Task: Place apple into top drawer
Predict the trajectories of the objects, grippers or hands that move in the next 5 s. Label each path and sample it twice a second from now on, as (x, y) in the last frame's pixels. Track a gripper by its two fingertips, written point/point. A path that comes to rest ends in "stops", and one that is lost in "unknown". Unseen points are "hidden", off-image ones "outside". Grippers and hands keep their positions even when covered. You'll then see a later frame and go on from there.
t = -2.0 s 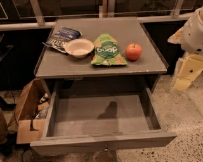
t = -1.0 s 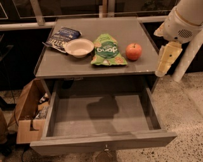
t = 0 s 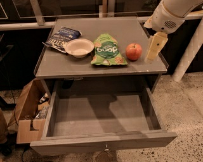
robot gripper: (148, 61)/(144, 26) (140, 56)/(136, 23) (137, 55)/(132, 24) (135, 57)/(131, 27) (136, 59)/(133, 31) (138, 61)/(135, 34) (139, 61)/(136, 35) (136, 59)/(132, 32) (134, 59)/(130, 33) (133, 61)/(130, 35) (132, 62)/(129, 37)

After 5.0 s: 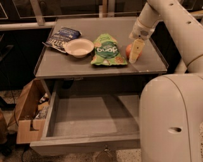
red apple: (134, 52) (134, 52) (134, 51) (138, 51) (142, 51) (145, 51) (147, 52) (151, 61) (150, 71) (146, 84) (141, 95)
robot gripper: (132, 62)/(129, 37) (131, 60)/(129, 42) (130, 58)/(128, 46) (133, 58)/(132, 45) (137, 58)/(136, 45) (140, 58)/(138, 45) (141, 59)/(140, 46) (144, 68)/(144, 54) (144, 78)/(143, 63) (139, 90)/(139, 77) (134, 101)/(135, 89)

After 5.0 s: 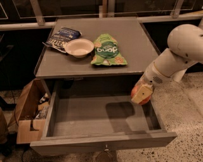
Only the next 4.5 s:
red apple: (141, 95) (140, 98) (137, 104) (131, 107) (128, 110) (126, 112) (123, 115) (122, 117) stops
robot gripper: (134, 101)/(135, 89) (133, 104)/(133, 92) (129, 109)/(130, 98) (123, 112)/(125, 101) (120, 114)/(122, 104) (117, 116)/(120, 107) (115, 118)/(117, 110) (114, 119)/(116, 111) stops

